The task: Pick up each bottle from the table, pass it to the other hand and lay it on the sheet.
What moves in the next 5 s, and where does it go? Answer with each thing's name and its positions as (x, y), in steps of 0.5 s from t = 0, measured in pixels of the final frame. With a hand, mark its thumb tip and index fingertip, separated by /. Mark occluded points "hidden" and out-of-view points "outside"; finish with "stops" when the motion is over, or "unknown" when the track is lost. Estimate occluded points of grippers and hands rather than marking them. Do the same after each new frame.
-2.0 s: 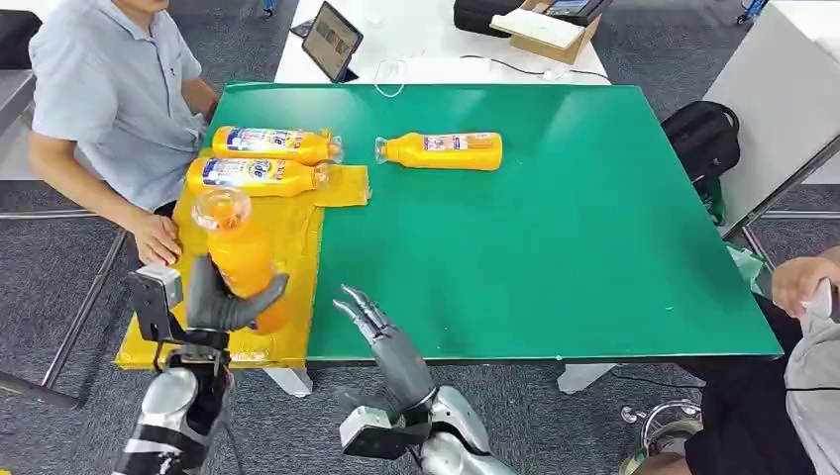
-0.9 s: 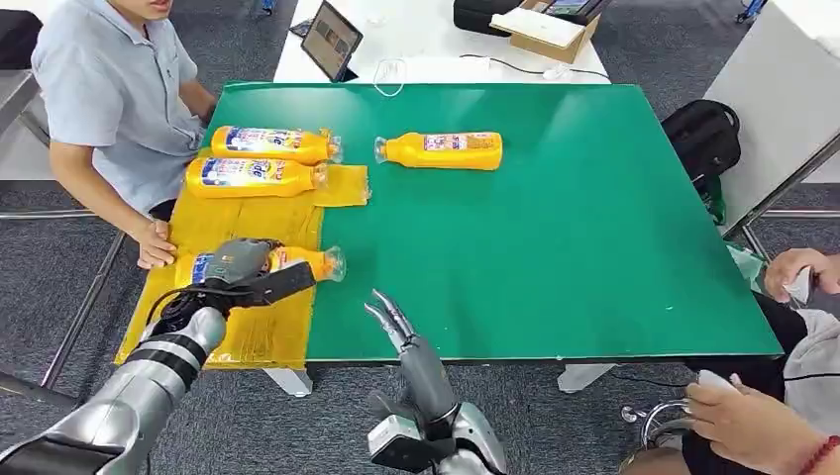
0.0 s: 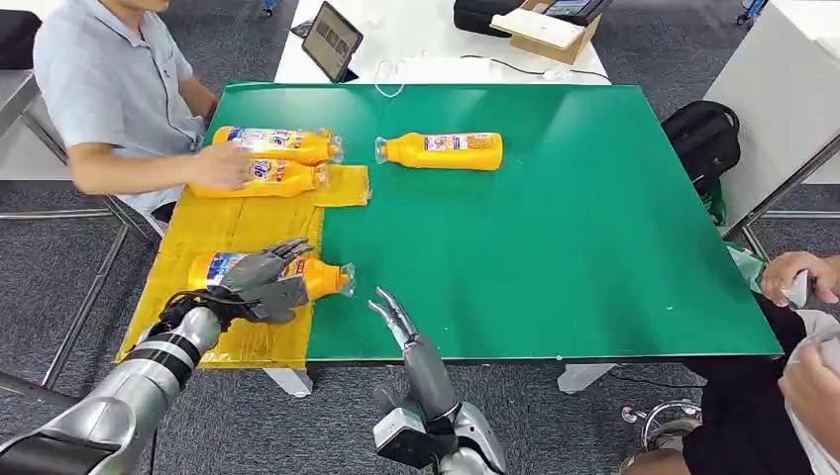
orange drink bottle: (268, 277) (269, 278) (271, 279) (267, 272) (248, 245) (242, 220) (239, 206) stops
orange drink bottle: (441, 151) (448, 203) (452, 253) (449, 283) (449, 283) (449, 283) (448, 281) (447, 273) (446, 268) (421, 270) (398, 257)
black and grey computer mouse: (797, 289) (776, 249) (754, 222) (723, 240) (693, 253) (687, 256) (683, 260) (682, 264) (693, 264) (760, 251) (801, 297)
left robot hand: (294, 312)/(311, 245) (303, 279)/(283, 195) (301, 256)/(244, 161) (260, 271)/(181, 188) (269, 274)/(186, 199) (277, 276)/(197, 203) (284, 280)/(209, 207) (291, 284)/(223, 209) (297, 287)/(234, 211) (290, 288)/(222, 216) (301, 318)/(242, 251)
right robot hand: (381, 391)/(369, 302) (365, 400)/(371, 303) (369, 392)/(390, 294) (439, 329)/(460, 250) (445, 317)/(463, 235) (453, 309)/(470, 240) (460, 303)/(475, 244) (465, 298)/(476, 248) (469, 294)/(478, 251) (451, 310)/(458, 259) (417, 316)/(440, 257)
left person's right hand: (244, 152)/(255, 172) (327, 204)/(327, 228) (392, 249)/(384, 277) (378, 259)/(371, 287) (307, 230)/(310, 250) (245, 152)/(248, 169) (207, 115)/(212, 129) (207, 138)/(216, 151) (206, 157)/(219, 168) stops
right person's right hand: (786, 285)/(780, 304) (780, 256)/(757, 256) (768, 236)/(733, 221) (734, 255)/(700, 244) (701, 268)/(671, 255) (693, 272)/(668, 258) (688, 276)/(665, 262) (689, 279)/(665, 268) (703, 277)/(677, 270) (772, 266)/(738, 261) (817, 312)/(778, 317)

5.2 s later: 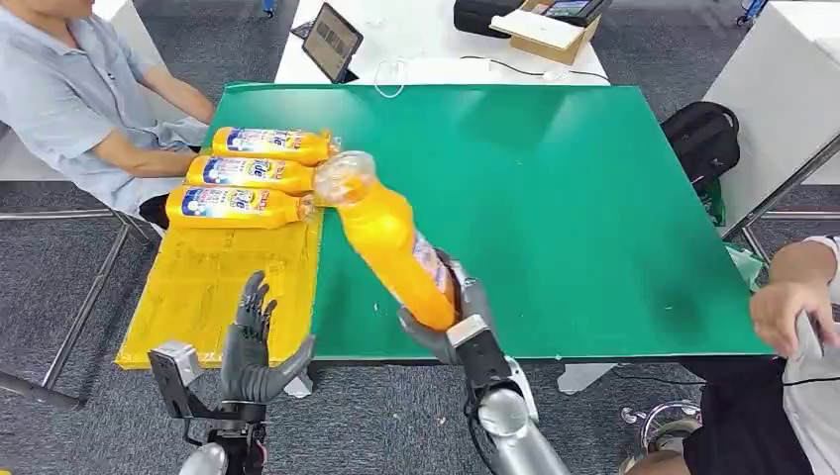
orange drink bottle: (394, 247) (336, 283) (299, 305) (290, 307) (281, 307) (271, 298) (256, 264) (263, 243) (287, 238) (271, 258) (263, 274)
left robot hand: (312, 337)/(261, 272) (326, 331)/(284, 253) (340, 330)/(308, 247) (350, 335)/(327, 261) (345, 336)/(331, 276) (328, 323)/(312, 266) (307, 283)/(256, 250) (293, 261)/(242, 234) (285, 260)/(270, 215) (256, 283)/(257, 229) (246, 301)/(251, 241)
right robot hand: (402, 312)/(437, 252) (374, 340)/(379, 272) (353, 360)/(339, 286) (343, 363)/(328, 287) (335, 366)/(329, 288) (313, 375)/(313, 272) (296, 381)/(299, 265) (291, 391)/(294, 272) (291, 405)/(286, 279) (295, 413)/(285, 285) (299, 415)/(286, 287)
left person's right hand: (206, 155)/(219, 165) (270, 96)/(279, 97) (323, 64)/(330, 57) (345, 69)/(353, 64) (348, 71)/(356, 72) stops
right person's right hand: (828, 342)/(787, 354) (826, 392)/(796, 394) (826, 427)/(803, 423) (827, 438)/(805, 430) (827, 422)/(807, 418) (835, 383)/(818, 383) (837, 364)/(822, 360) (837, 358)/(823, 353) (837, 355)/(822, 349) (836, 357)/(817, 353) (834, 360)/(812, 357)

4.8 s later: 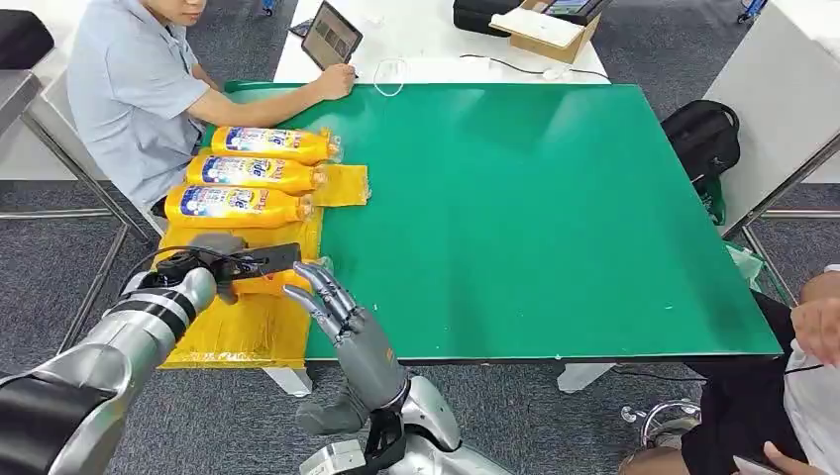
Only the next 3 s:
orange drink bottle: (256, 273) (272, 276) (289, 279) (291, 284) stops
left robot hand: (236, 300)/(243, 241) (262, 302)/(262, 241) (287, 304)/(282, 241) (290, 293)/(289, 235) (282, 291)/(252, 220) (263, 271)/(192, 200) (241, 269)/(148, 206)
right robot hand: (298, 417)/(285, 287) (301, 411)/(289, 286) (303, 405)/(293, 285) (313, 408)/(298, 289) (338, 404)/(336, 275) (395, 379)/(437, 238) (429, 356)/(507, 227)
left person's right hand: (346, 71)/(354, 72) (346, 71)/(354, 72) (346, 71)/(354, 72) (348, 71)/(355, 72) (346, 68)/(351, 64) (346, 66)/(348, 54) (346, 66)/(350, 55)
right person's right hand: (835, 360)/(814, 357) (832, 360)/(810, 357) (830, 361)/(807, 357) (831, 347)/(808, 342) (826, 291)/(799, 286) (804, 266)/(773, 258) (791, 255)/(760, 256)

